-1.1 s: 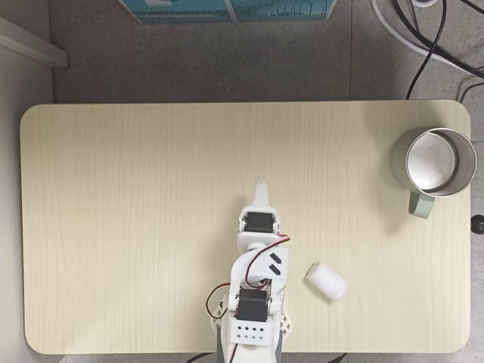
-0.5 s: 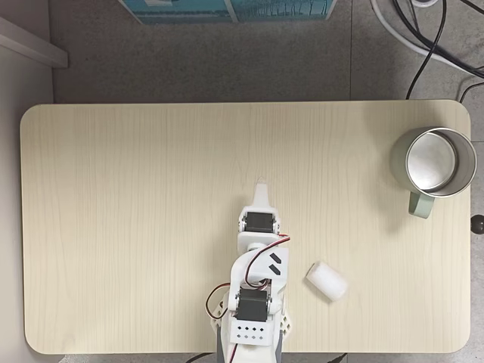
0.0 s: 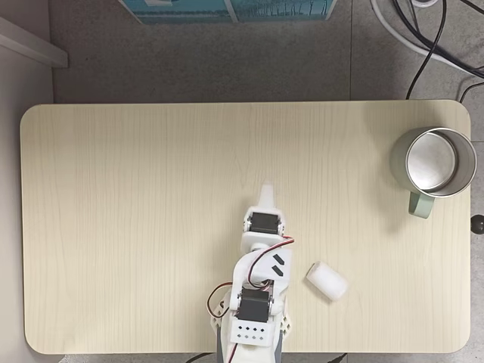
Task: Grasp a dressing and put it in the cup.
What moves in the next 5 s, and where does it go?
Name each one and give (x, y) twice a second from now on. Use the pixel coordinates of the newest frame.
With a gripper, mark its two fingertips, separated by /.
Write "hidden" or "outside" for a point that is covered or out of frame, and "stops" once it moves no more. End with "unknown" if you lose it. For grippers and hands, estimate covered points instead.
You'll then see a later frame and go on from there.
white gauze dressing roll: (327, 281) (327, 281) hidden (327, 281) (327, 281) (327, 281) (327, 281) (326, 284) (326, 291) (351, 287) (395, 263)
white robot gripper: (268, 184)/(268, 179) (281, 197)/(281, 194) (317, 231)/(318, 229) (344, 259)/(340, 265) (340, 269)/(323, 299) (340, 270)/(319, 303) (336, 268)/(318, 297) (331, 270)/(317, 298) (330, 278)/(319, 303) (358, 275)/(343, 299) (403, 252)/(387, 276)

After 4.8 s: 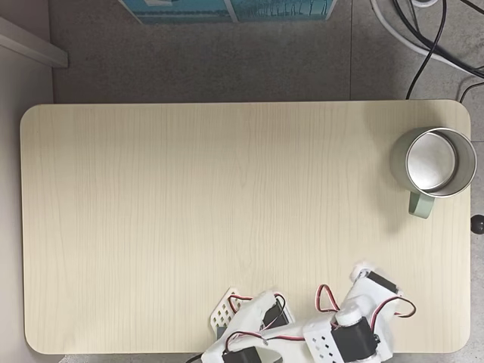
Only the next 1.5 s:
white gauze dressing roll: (373, 281) (428, 237) (465, 190) (464, 169)
white robot gripper: (380, 270)/(365, 293) (438, 226)/(420, 249) (474, 179)/(456, 202) (473, 158)/(455, 180)

